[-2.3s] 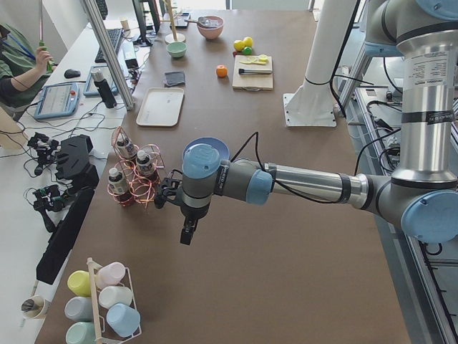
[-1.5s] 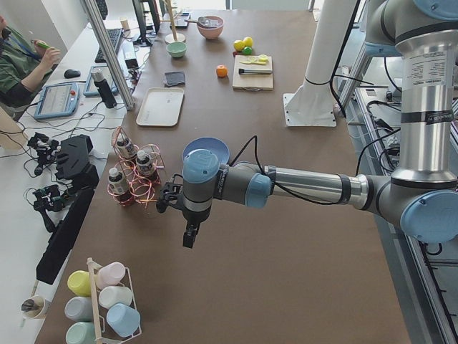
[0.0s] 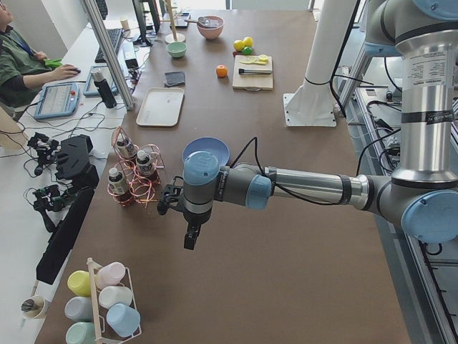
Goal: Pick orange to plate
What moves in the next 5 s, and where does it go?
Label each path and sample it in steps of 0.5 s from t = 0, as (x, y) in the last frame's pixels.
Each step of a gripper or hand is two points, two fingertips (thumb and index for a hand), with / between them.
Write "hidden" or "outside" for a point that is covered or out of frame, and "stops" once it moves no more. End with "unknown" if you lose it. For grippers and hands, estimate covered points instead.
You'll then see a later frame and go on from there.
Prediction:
human hand on the left: (71, 67)/(79, 69) (71, 67)/(79, 69) (71, 67)/(79, 69) (71, 67)/(79, 69) (71, 67)/(79, 69) (71, 67)/(79, 69) (70, 67)/(78, 69) (68, 67)/(75, 68) (65, 66)/(72, 67) (56, 74)/(61, 75) (45, 83)/(49, 84)
robot's left gripper: (191, 246)/(199, 222) (191, 246)/(199, 221) (190, 246)/(198, 221) (191, 246)/(199, 222) (189, 245)/(198, 220) (187, 242)/(196, 218) (185, 243)/(194, 219) (180, 248)/(189, 223) (178, 240)/(187, 216) (185, 215)/(190, 193) (198, 200)/(198, 179)
robot's right gripper: (227, 1)/outside (227, 0)/outside (226, 0)/outside (226, 0)/outside (227, 1)/outside (226, 1)/outside (226, 0)/outside (226, 0)/outside (222, 3)/outside (216, 7)/(216, 3) (212, 14)/(214, 9)

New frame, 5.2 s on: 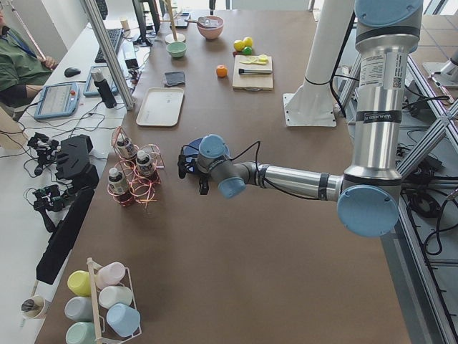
blue plate: (206, 153) (206, 153) (206, 153) (207, 153) (207, 153) (202, 137) (202, 120) (210, 113) (218, 106) (222, 102) (222, 102)
robot's left gripper: (200, 193)/(200, 173) (202, 186)/(202, 167) (205, 183)/(205, 166) (208, 179)/(209, 164) (206, 171)/(206, 170) (201, 153)/(201, 152) (203, 127)/(203, 127) (219, 118)/(219, 118) (227, 116)/(226, 115) (220, 117)/(218, 108) (214, 118)/(209, 103)
robot's right gripper: (211, 17)/(213, 12) (209, 25)/(211, 20) (208, 29)/(211, 24) (208, 30)/(211, 25) (208, 30)/(211, 25) (206, 30)/(209, 25) (204, 39)/(208, 34) (206, 51)/(210, 46) (209, 56)/(212, 51) (212, 63)/(215, 57) (218, 72)/(220, 64)

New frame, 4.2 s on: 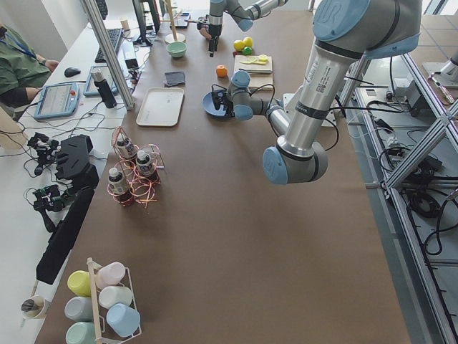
orange: (222, 71) (222, 71) (222, 71) (222, 71) hidden hidden hidden hidden hidden hidden (223, 102)
human hand on the right: (52, 64)/(58, 64) (52, 62)/(58, 62) (52, 59)/(58, 59) (52, 59)/(58, 59) (53, 61)/(58, 61) (53, 63)/(59, 63) (42, 50)/(45, 49) (28, 32)/(28, 29) (21, 23)/(19, 19) stops
robot's left gripper: (226, 115)/(225, 114) (217, 118)/(213, 104) (213, 118)/(208, 103) (213, 119)/(208, 104) (213, 119)/(208, 104) (205, 121)/(204, 106) (191, 136)/(192, 121) (190, 150)/(193, 134) (190, 153)/(193, 136) (191, 155)/(194, 138) (198, 168)/(200, 150)
robot's right gripper: (210, 58)/(213, 52) (215, 67)/(217, 60) (219, 73)/(221, 66) (219, 76)/(221, 68) (218, 77)/(220, 70) (213, 79)/(215, 73) (216, 87)/(218, 81) (220, 101)/(221, 93) (220, 106)/(221, 98) (219, 106)/(220, 96) (222, 81)/(223, 71)

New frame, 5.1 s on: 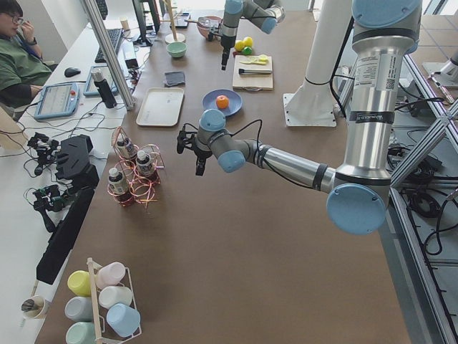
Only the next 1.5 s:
human hand on the right: (22, 26)/(21, 21) (21, 25)/(18, 18) (24, 26)/(22, 20) (29, 28)/(32, 25)
robot's left gripper: (198, 171)/(200, 153) (187, 204)/(193, 184) (182, 238)/(192, 214) (192, 246)/(200, 221)
robot's right gripper: (222, 75)/(224, 66) (218, 45)/(218, 37) (220, 18)/(220, 12) (229, 4)/outside

